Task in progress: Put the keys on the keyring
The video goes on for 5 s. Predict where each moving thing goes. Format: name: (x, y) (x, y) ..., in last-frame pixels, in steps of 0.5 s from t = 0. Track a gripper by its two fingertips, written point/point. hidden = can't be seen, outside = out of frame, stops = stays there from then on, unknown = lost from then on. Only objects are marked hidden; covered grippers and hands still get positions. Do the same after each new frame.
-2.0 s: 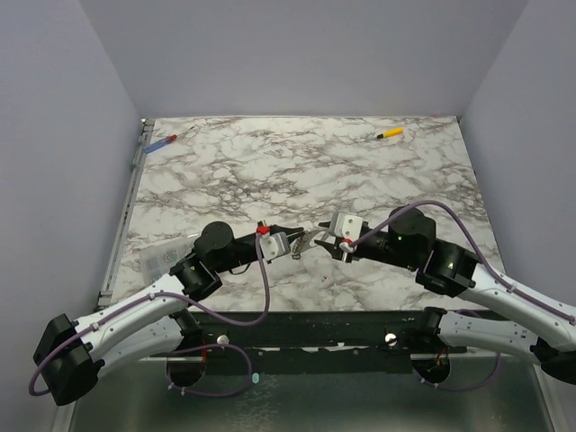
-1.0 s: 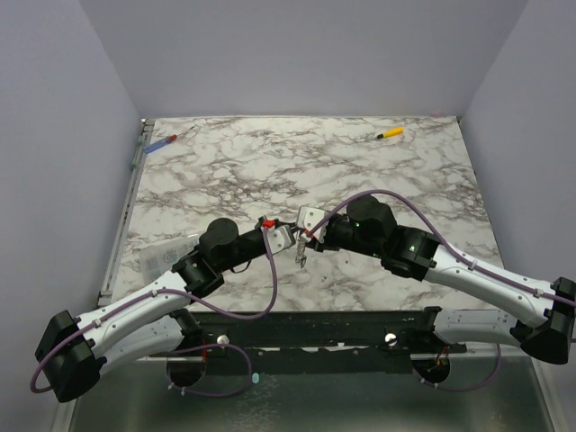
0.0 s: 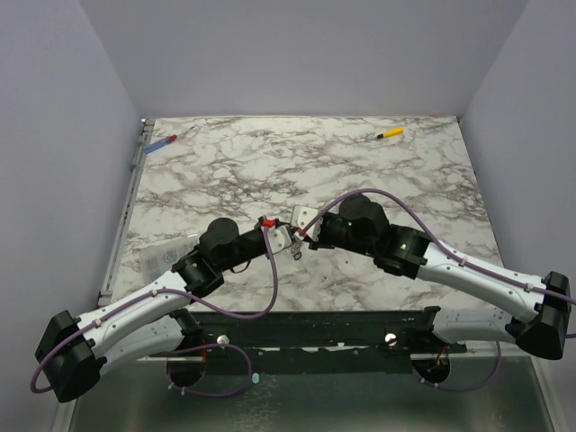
metal keyring plate with rings: (296, 242) (297, 243) (309, 240) (308, 244) (307, 246) (298, 244) (307, 245) (305, 244) (304, 244) (300, 243) (306, 245)
key with black tag: (296, 254) (296, 255) (310, 257) (311, 261) (308, 262) (290, 258) (304, 260) (299, 261) (300, 260) (295, 258) (304, 259)

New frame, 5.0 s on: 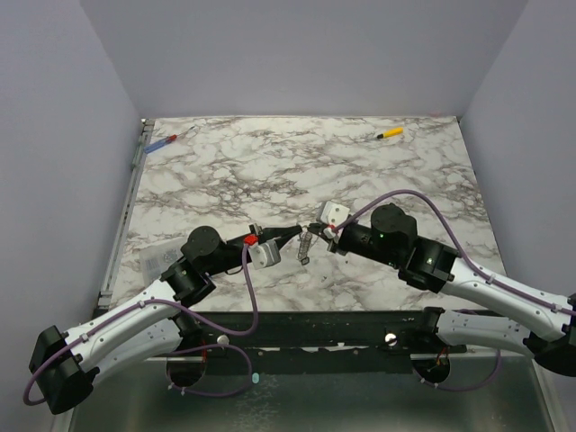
metal keyring plate with rings: (306, 245) (306, 245) (305, 247) (318, 250) (334, 246) (337, 245) (337, 245) (335, 249) stops
key with black tag: (304, 259) (305, 260) (304, 263) (313, 269) (334, 258) (338, 256) (338, 256) (339, 257) (344, 255) (350, 254) (350, 254)
robot's left gripper: (302, 229)/(302, 229) (303, 229)/(303, 229) (302, 229)/(302, 229) (302, 229)/(302, 229) (300, 222)/(301, 224) (295, 214)/(302, 228) stops
robot's right gripper: (309, 225)/(309, 225) (310, 225)/(310, 225) (308, 225)/(308, 224) (309, 226)/(318, 209) (326, 211)/(348, 195) (351, 217)/(372, 215) (343, 235)/(357, 235) (321, 250)/(339, 245) (332, 254)/(347, 245) (342, 246)/(342, 246) (356, 237)/(357, 237)

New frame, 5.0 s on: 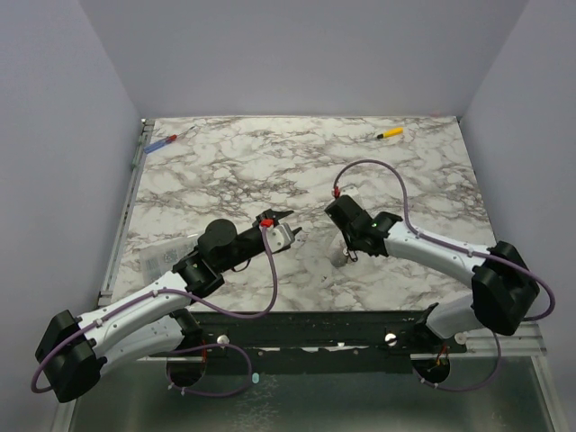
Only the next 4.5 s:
metal keyring plate with rings: (339, 249) (339, 249) (339, 248) (347, 241) (347, 241) (345, 241) (343, 236) (337, 235) stops
key with black tag: (350, 254) (350, 255) hidden (358, 243) (359, 244) (358, 243) (348, 234) stops
robot's left gripper: (294, 212)/(302, 226) (289, 207)/(300, 222) (285, 205)/(296, 220) (285, 205)/(296, 220) (283, 204)/(295, 219) (281, 202)/(293, 217) (279, 201)/(292, 215) (272, 195)/(290, 214) (230, 179)/(266, 194) (199, 178)/(239, 182)
robot's right gripper: (357, 238)/(357, 237) (344, 240)/(369, 243) (343, 250)/(361, 253) (364, 247)/(381, 251) (365, 228)/(383, 233) (347, 224)/(362, 228) (331, 215)/(341, 219) (331, 180)/(359, 184) (373, 160)/(402, 162) (381, 175)/(411, 178)

